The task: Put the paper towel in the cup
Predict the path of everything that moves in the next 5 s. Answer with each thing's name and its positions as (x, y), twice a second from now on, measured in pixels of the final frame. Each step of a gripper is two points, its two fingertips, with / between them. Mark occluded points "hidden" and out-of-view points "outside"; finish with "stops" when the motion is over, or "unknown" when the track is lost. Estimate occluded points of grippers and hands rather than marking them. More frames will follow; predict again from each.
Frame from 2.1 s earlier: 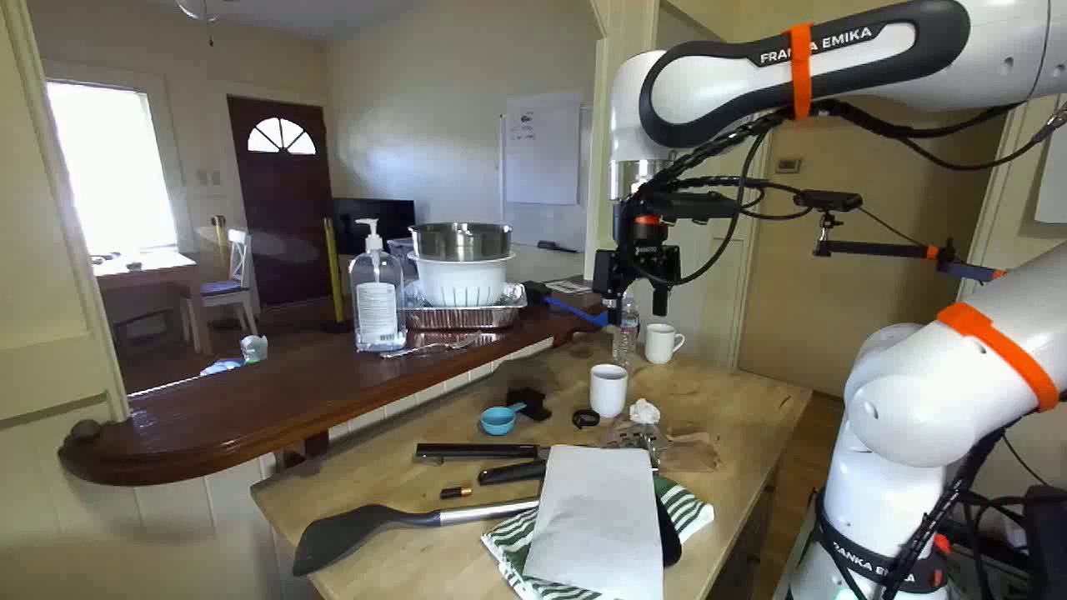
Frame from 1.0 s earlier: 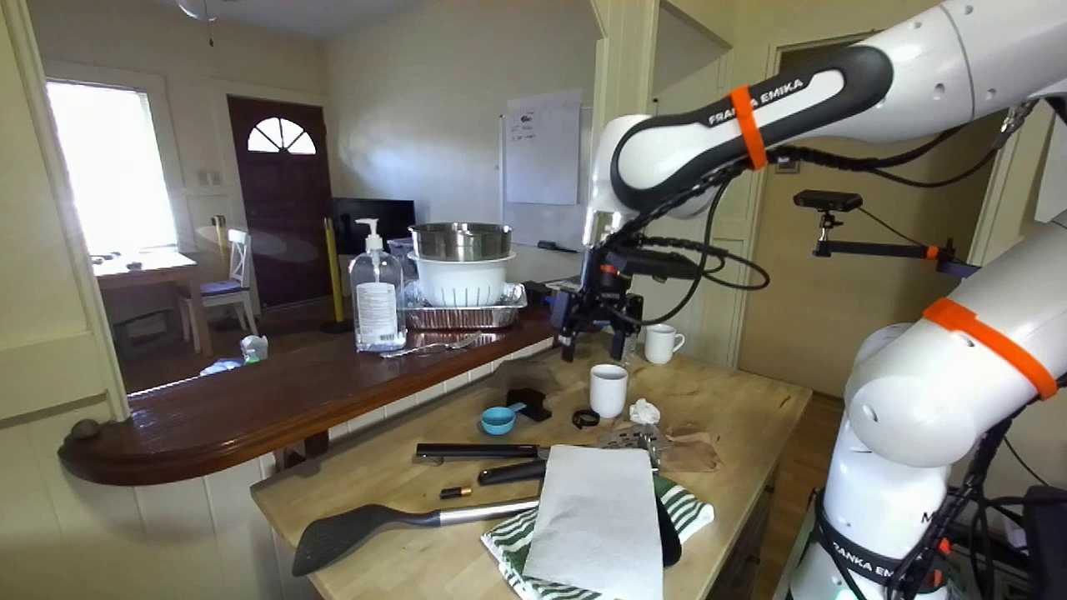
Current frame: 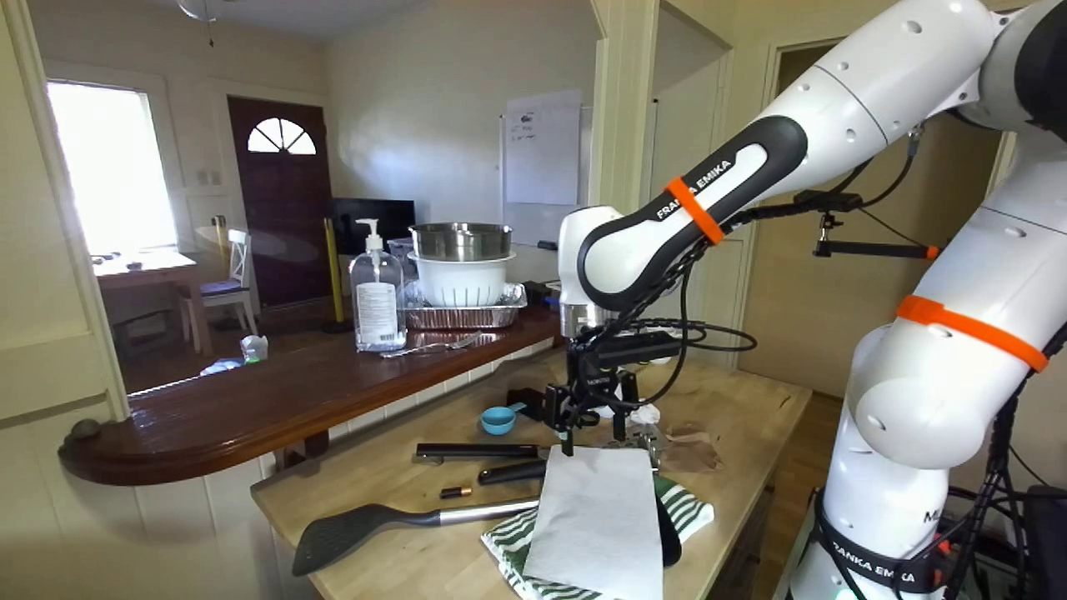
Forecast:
white paper towel: (597, 522) (597, 522) (597, 522) (595, 528) (589, 528) (587, 525) (587, 523) (603, 478) (631, 398) (641, 369) (633, 353)
gripper: (618, 440)/(571, 454) (625, 467)/(575, 483) (613, 484)/(570, 500) (599, 502)/(568, 516) (583, 504)/(574, 508) (580, 497)/(565, 504) (577, 495)/(567, 499) (583, 468)/(582, 469) (617, 373)/(616, 373) (634, 340)/(633, 340) (629, 320)/(628, 320)

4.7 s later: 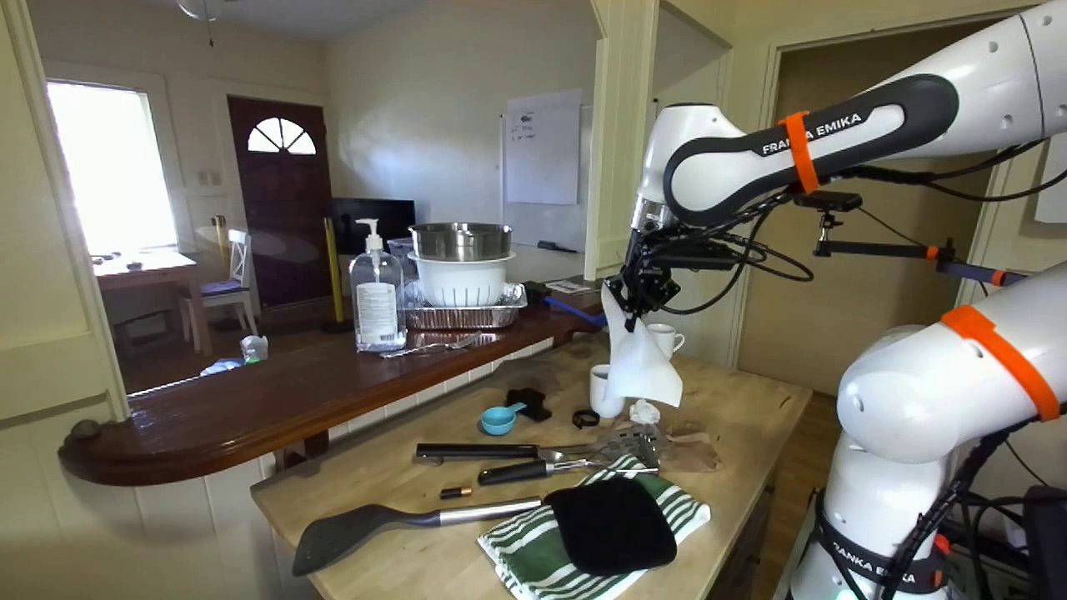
white paper towel: (638, 358) (628, 349) (627, 353) (620, 367) (614, 380) stops
gripper: (631, 331)/(630, 331) (630, 323)/(629, 323) (628, 329)/(628, 329) (619, 337)/(619, 337) (624, 353)/(623, 353) (623, 363)/(622, 363) (612, 362)/(611, 362) (624, 371)/(602, 363) (635, 364)/(599, 349) (621, 355)/(594, 343) (609, 353)/(602, 351)

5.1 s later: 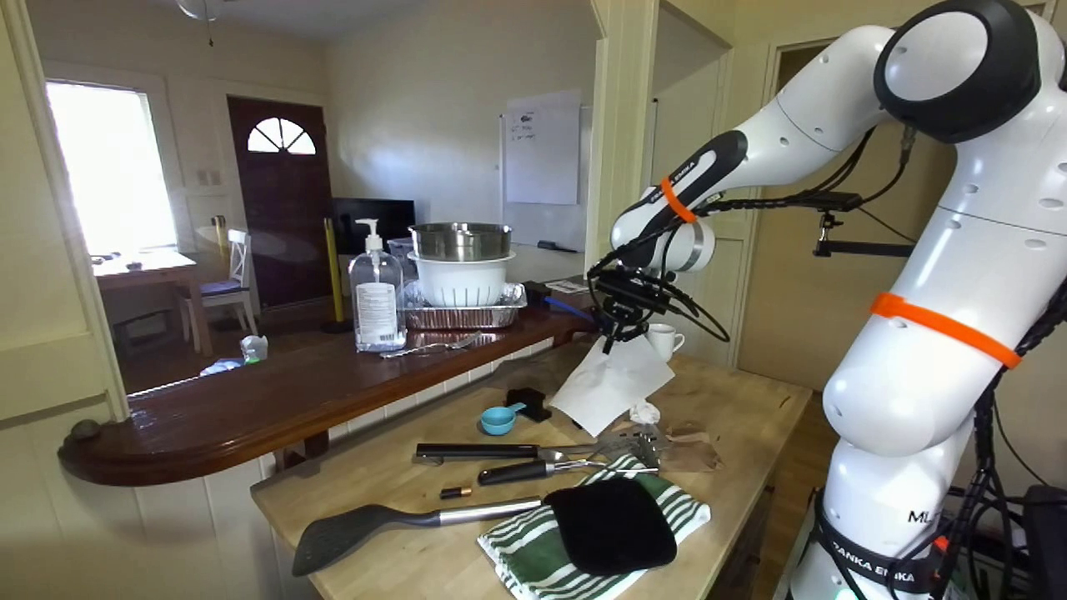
gripper: (607, 353)/(606, 353) (609, 362)/(609, 362) (610, 374)/(610, 374) (606, 374)/(606, 374) (606, 374)/(606, 374) (605, 380)/(605, 380) (606, 385)/(606, 385) (607, 386)/(607, 386) (608, 388)/(607, 388) (608, 385)/(604, 384) (618, 369)/(593, 364)

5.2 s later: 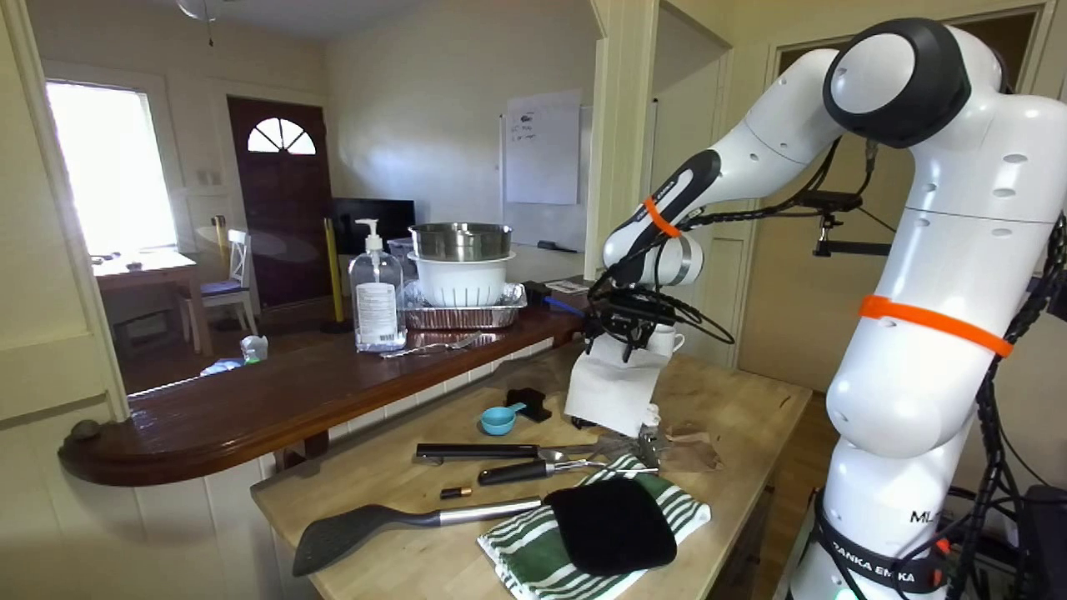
gripper: (622, 362)/(589, 355) (624, 353)/(586, 345) (613, 352)/(589, 346) (607, 358)/(605, 358) (609, 372)/(608, 372) (611, 384)/(610, 384) (610, 388)/(609, 388) (609, 393)/(609, 393) (608, 394)/(608, 394) (609, 391)/(609, 391) (610, 384)/(610, 384)

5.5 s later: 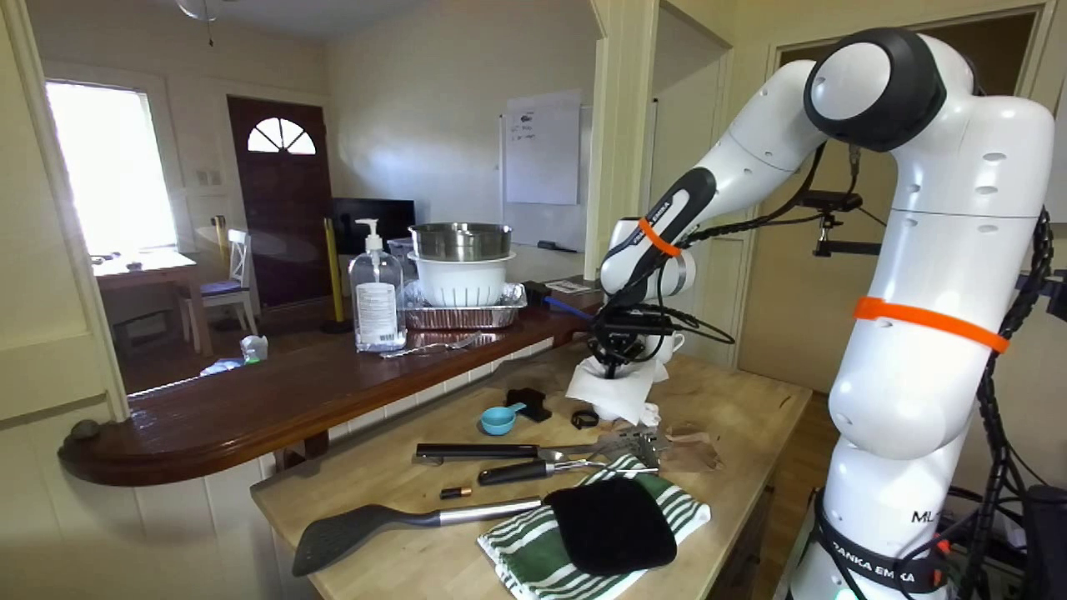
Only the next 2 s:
gripper: (609, 379)/(609, 379) (610, 373)/(609, 373) (610, 365)/(609, 365) (616, 338)/(601, 336) (637, 308)/(599, 303)

